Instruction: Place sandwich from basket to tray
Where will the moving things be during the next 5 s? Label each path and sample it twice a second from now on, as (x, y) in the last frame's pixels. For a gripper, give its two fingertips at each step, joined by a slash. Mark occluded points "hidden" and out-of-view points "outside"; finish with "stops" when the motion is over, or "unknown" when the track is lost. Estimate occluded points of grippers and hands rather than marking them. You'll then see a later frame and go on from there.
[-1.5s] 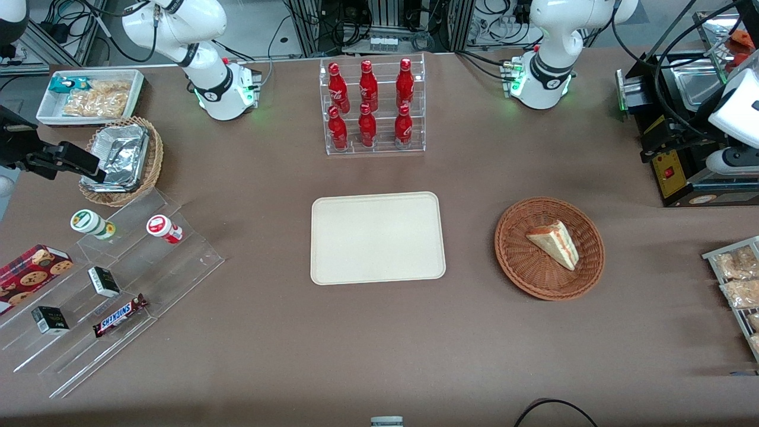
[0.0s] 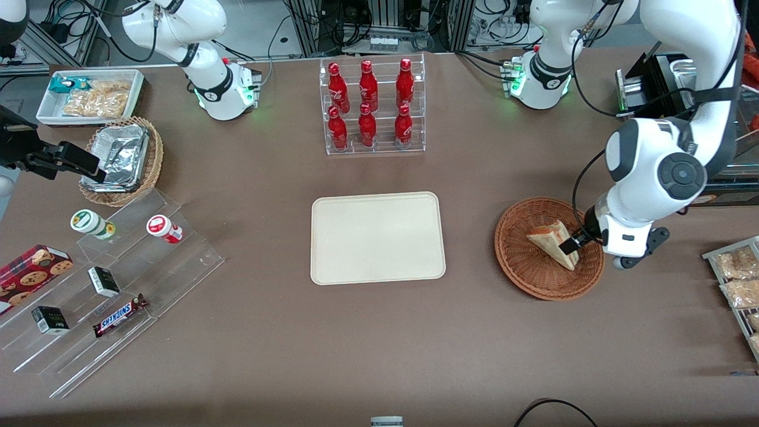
triangular sandwich: (555, 243) (555, 244) (555, 246) (544, 247) (502, 241) (460, 236) (429, 232) (402, 229) (376, 227) stops
gripper: (565, 248)/(591, 227) (552, 246)/(574, 225) (551, 248)/(563, 236) (561, 242)/(564, 238) (543, 225)/(548, 221) (455, 218)/(460, 216) (400, 214)/(405, 213) (381, 209)/(385, 209) (374, 217)/(378, 217) (364, 218)/(388, 220) (407, 211)/(444, 205)

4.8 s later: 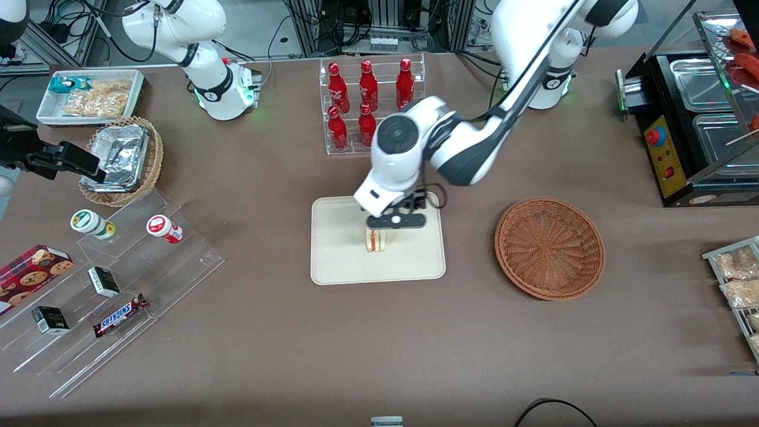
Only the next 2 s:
gripper: (374, 213)/(408, 212) (458, 207)/(497, 195) (562, 189)/(606, 177) (606, 167)/(652, 158) (638, 156)/(686, 149)

